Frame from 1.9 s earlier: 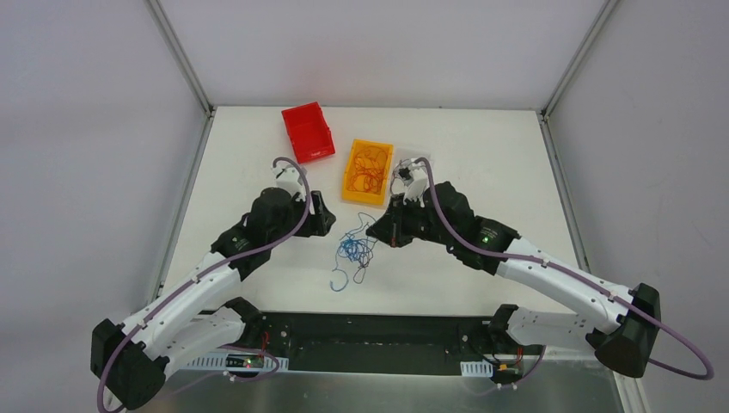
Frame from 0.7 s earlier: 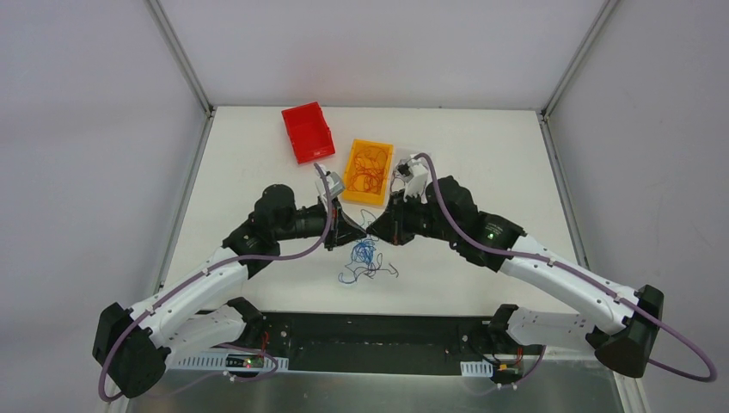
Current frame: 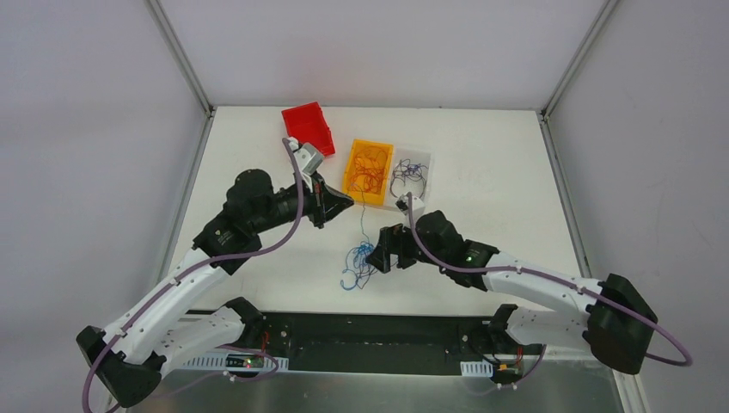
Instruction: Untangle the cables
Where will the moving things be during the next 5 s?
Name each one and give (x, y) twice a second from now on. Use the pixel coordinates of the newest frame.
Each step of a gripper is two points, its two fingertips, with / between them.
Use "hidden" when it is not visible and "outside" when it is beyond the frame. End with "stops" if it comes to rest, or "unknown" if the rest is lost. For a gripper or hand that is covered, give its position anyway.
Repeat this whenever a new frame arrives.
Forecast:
thin blue cable: (361, 243) (348, 229) (336, 227) (321, 227) (331, 228) (336, 214) (347, 202) (359, 198) (364, 196) (367, 214) (364, 209)
thin blue cable: (359, 259) (348, 242) (337, 240) (322, 241) (333, 245) (345, 241) (355, 236) (358, 228) (361, 219) (358, 223) (364, 222)
thin blue cable: (355, 268) (346, 252) (339, 249) (325, 249) (334, 253) (347, 250) (361, 241) (363, 234) (362, 225) (359, 233) (368, 234)
thin dark purple cable: (362, 264) (350, 247) (342, 243) (327, 240) (338, 245) (348, 243) (358, 236) (361, 231) (361, 223) (354, 232) (361, 229)
robot's left gripper: (354, 199)/(354, 199) (351, 182)/(351, 182) (331, 178)/(332, 178) (325, 175)/(325, 175) (332, 171)/(333, 172) (311, 176)/(314, 177) (321, 191)/(344, 204) (350, 194)/(361, 203) (362, 200)/(363, 200) (365, 192)/(365, 192) (370, 193)/(371, 193)
robot's right gripper: (366, 259)/(387, 249) (346, 235)/(362, 226) (341, 221)/(341, 221) (327, 230)/(342, 215) (313, 223)/(316, 219) (327, 212)/(327, 212) (345, 193)/(345, 193) (341, 189)/(341, 189) (342, 187)/(362, 183) (370, 234)/(384, 224) (364, 231)/(381, 215)

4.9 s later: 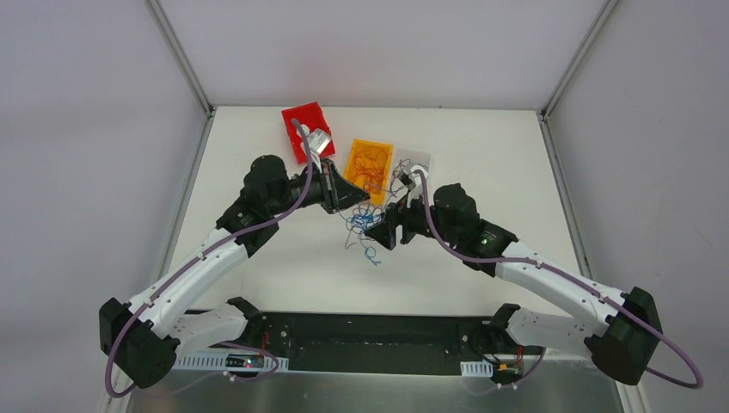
thin blue cable: (367, 211) (353, 201) (339, 192) (326, 183) (311, 179) (306, 163) (303, 135) (303, 125) (305, 132) (308, 142) (304, 158)
thin blue cable: (362, 221) (370, 227) (378, 233) (390, 238) (416, 240) (422, 236) (417, 231) stops
thin blue cable: (367, 233) (374, 237) (381, 242) (391, 246) (419, 250) (424, 247) (418, 242) stops
thin dark purple cable: (359, 228) (368, 232) (377, 236) (389, 240) (416, 243) (423, 240) (416, 234) stops
robot's left gripper: (370, 193)/(370, 193) (371, 193)/(372, 193) (370, 192)/(370, 193) (284, 161)/(285, 161) (260, 166)/(260, 166) (297, 152)/(297, 152) (294, 108)/(294, 108) (301, 100)/(301, 100) (302, 104)/(302, 104) (301, 133)/(301, 133) (298, 160)/(298, 160)
robot's right gripper: (365, 231)/(380, 217) (365, 229)/(382, 211) (372, 223)/(372, 223) (408, 245)/(408, 245) (437, 246)/(437, 246) (429, 242)/(429, 242) (424, 239)/(424, 239) (423, 235)/(423, 235) stops

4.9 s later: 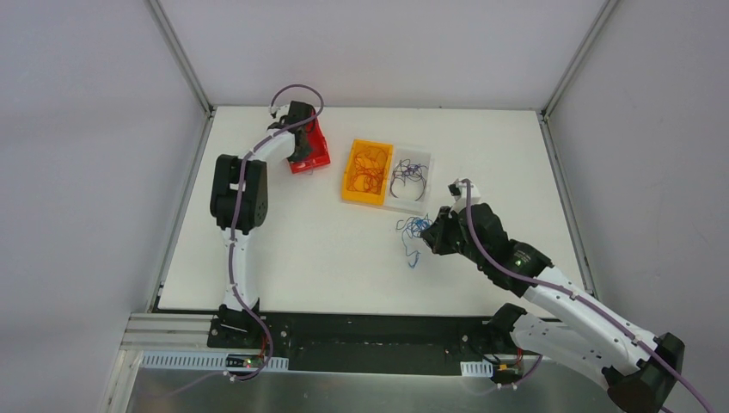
thin blue cable: (305, 156) (299, 172) (302, 165) stops
thin blue cable: (415, 227) (413, 228) (413, 228) (409, 229) (396, 231) (364, 258) (350, 266) (349, 266) (349, 266) (347, 258) (332, 238)
thin blue cable: (415, 237) (413, 238) (413, 238) (409, 238) (394, 242) (369, 265) (361, 272) (360, 272) (360, 272) (358, 268) (356, 250)
thin dark purple cable: (413, 229) (412, 230) (412, 230) (409, 231) (398, 235) (371, 249) (367, 246) (368, 245) (367, 245) (368, 236) (384, 226)
robot's left gripper: (299, 157)/(299, 157) (293, 157)/(294, 156) (297, 132)/(298, 132) (293, 158)/(307, 155) (278, 147)/(308, 138) (297, 213)/(322, 211) (319, 236)/(342, 235) (329, 254)/(351, 254) (338, 255)/(351, 255) (341, 251)/(341, 251) (304, 231)/(304, 231)
robot's right gripper: (422, 232)/(422, 232) (421, 233)/(421, 233) (422, 233)/(422, 233) (420, 232)/(420, 232) (403, 232)/(403, 232) (363, 244)/(378, 240) (383, 242)/(399, 242) (372, 253)/(388, 251) (364, 257)/(375, 254) (380, 245)/(380, 245) (438, 218)/(438, 218)

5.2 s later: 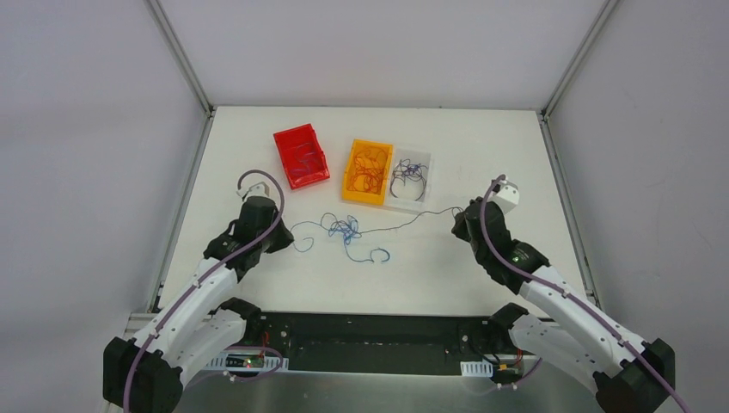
thin blue cable: (326, 229) (324, 234) (324, 237) (327, 237) (330, 237) (330, 233) (323, 222) (316, 212) (311, 211) (307, 210) (311, 205)
thin blue cable: (355, 238) (360, 242) (363, 244) (364, 245) (366, 245) (367, 242) (369, 232) (371, 223) (360, 230) (348, 237) (361, 236)
thin dark purple cable: (394, 222) (397, 228) (395, 232) (386, 232) (376, 232) (380, 229) (407, 220) (435, 212) (412, 222) (386, 234) (394, 234)
robot's left gripper: (291, 234)/(291, 234) (266, 238)/(266, 237) (288, 229)/(288, 229) (299, 229)/(299, 229) (299, 229)/(299, 229) (298, 228)/(298, 228) (263, 221)/(263, 221) (209, 204)/(210, 204) (196, 204)/(196, 204) (263, 189)/(264, 189) (254, 184)/(254, 184)
robot's right gripper: (459, 215)/(459, 215) (477, 213)/(477, 213) (421, 229)/(432, 231) (381, 231)/(404, 227) (373, 231)/(399, 230) (387, 233)/(387, 233) (459, 195)/(459, 195) (507, 199)/(507, 199) (494, 199)/(494, 199) (394, 236)/(416, 229) (347, 232)/(369, 218)

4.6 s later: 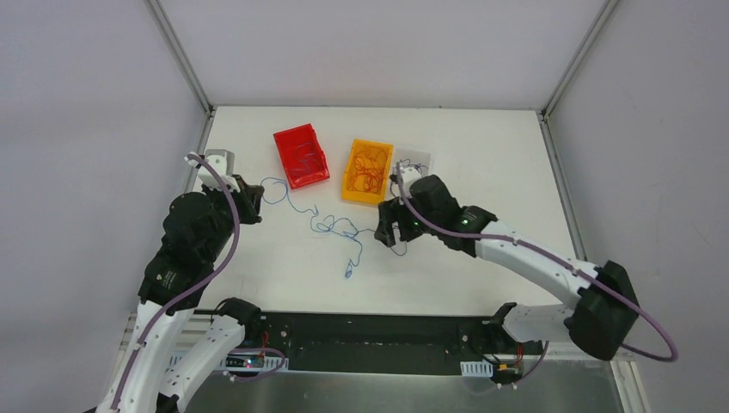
thin blue cable: (305, 210) (314, 204) (322, 198) (336, 198) (343, 203) (357, 227) (368, 237) (375, 234) (380, 233) (383, 232) (389, 228)
thin blue cable: (345, 240) (367, 235) (389, 231) (427, 234) (448, 238) (425, 238) (412, 236) (414, 235) (416, 233) (418, 229) (421, 229)
thin dark purple cable: (379, 237) (400, 233) (421, 229) (449, 229) (464, 233) (454, 235) (440, 237) (435, 237) stops
robot's left gripper: (261, 185)/(262, 185) (254, 184)/(254, 184) (239, 181)/(240, 181) (219, 180)/(219, 180) (222, 181)/(223, 181) (290, 191)/(291, 191) (301, 198)/(326, 205) (338, 196)/(358, 215) (367, 203)/(382, 228) (382, 212)/(393, 237) (398, 223)/(405, 250)
robot's right gripper: (375, 235)/(397, 224) (342, 232)/(363, 219) (363, 235)/(363, 235) (447, 222)/(447, 222) (467, 223)/(467, 223) (430, 226)/(430, 226) (416, 209)/(416, 209) (416, 215)/(416, 215) (418, 216)/(418, 216) (421, 210)/(421, 210) (423, 204)/(423, 204)

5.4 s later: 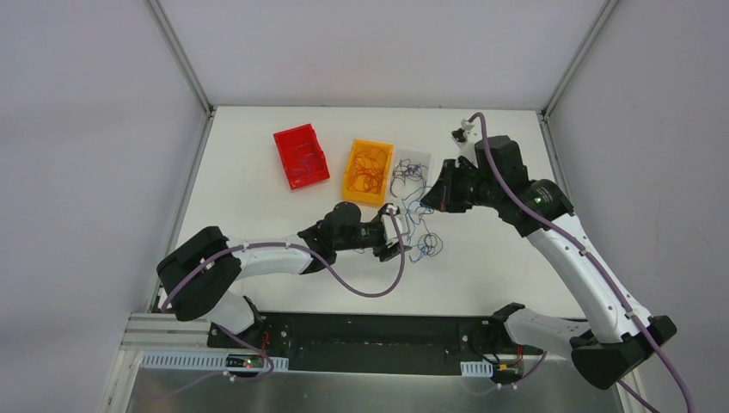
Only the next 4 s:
thin blue cable: (394, 226) (384, 212) (361, 209) (315, 225) (301, 229) (301, 225) (303, 201) (297, 145) (299, 142)
thin blue cable: (424, 230) (435, 233) (443, 235) stops
thin dark purple cable: (428, 240) (437, 241) (442, 243) stops
robot's left gripper: (408, 225)/(413, 246) (409, 232)/(409, 232) (323, 186)/(323, 186) (314, 205)/(317, 205) (303, 220)/(335, 228) (301, 223)/(329, 226) (312, 204)/(312, 204) (299, 139)/(300, 138) (315, 132)/(315, 132)
robot's right gripper: (423, 201)/(423, 201) (426, 199)/(426, 199) (478, 221)/(478, 221) (464, 219)/(464, 219) (454, 220)/(454, 220) stops

